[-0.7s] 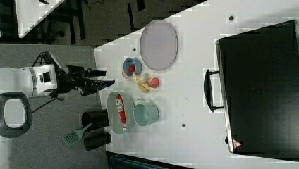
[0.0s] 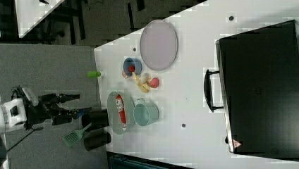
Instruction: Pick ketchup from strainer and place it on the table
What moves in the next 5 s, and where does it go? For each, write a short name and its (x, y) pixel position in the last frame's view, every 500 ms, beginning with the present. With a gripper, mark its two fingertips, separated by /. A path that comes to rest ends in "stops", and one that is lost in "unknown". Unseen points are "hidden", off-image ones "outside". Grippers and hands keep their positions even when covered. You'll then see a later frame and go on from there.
red ketchup bottle: (121, 111) (121, 111) (121, 111) (121, 111) (122, 111) (123, 112) (120, 111) (118, 101) (116, 88) (126, 84) (148, 88)
black robot gripper: (80, 97)/(91, 109) (85, 105)/(95, 112) (92, 112)/(100, 114) (105, 111)/(114, 111) (114, 111)/(121, 111) (121, 112)/(127, 112) (119, 111)/(125, 112) (117, 102)/(123, 103) (114, 90)/(120, 92) (123, 86)/(130, 90) (144, 90)/(153, 96)

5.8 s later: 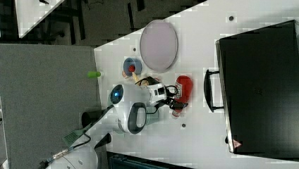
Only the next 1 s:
black robot gripper: (176, 95)/(188, 105) (139, 89)/(151, 102) (102, 82)/(115, 99)

